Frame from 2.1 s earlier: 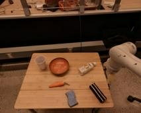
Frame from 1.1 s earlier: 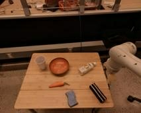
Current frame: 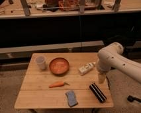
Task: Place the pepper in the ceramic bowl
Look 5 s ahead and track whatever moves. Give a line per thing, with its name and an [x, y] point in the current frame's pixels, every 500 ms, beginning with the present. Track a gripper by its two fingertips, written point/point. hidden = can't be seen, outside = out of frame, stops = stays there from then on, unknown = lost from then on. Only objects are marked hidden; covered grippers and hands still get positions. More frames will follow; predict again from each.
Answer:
robot's right gripper: [100, 81]/[95, 65] [91, 82]/[86, 67] [86, 84]/[80, 68] [80, 85]/[74, 70] [76, 86]/[69, 72] [73, 86]/[65, 73] [69, 87]/[61, 74] [67, 87]/[58, 75] [65, 87]/[56, 75] [64, 87]/[55, 75] [64, 86]/[55, 75]

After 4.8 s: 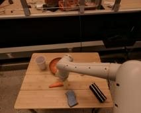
orange carrot-shaped pepper: [58, 84] [58, 84] [58, 84] [58, 84] [57, 84] [59, 78] [61, 75] [63, 71] [62, 69] [61, 68] [60, 67]
robot's right gripper: [64, 86]/[55, 75] [64, 86]/[55, 75] [64, 86]/[55, 75] [63, 86]/[56, 76] [61, 83]/[57, 79] [62, 76]/[61, 75] [64, 72]/[63, 71] [66, 68]/[65, 66] [65, 66]/[64, 65] [63, 65]/[62, 64] [62, 65]/[62, 63]

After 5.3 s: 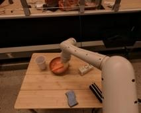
orange carrot-shaped pepper: [59, 67] [59, 67] [59, 66] [59, 66] [58, 65] stops
robot's right gripper: [62, 64]/[62, 63] [62, 64]/[61, 62] [62, 64]/[61, 62] [62, 64]/[61, 61] [62, 65]/[60, 60] stops

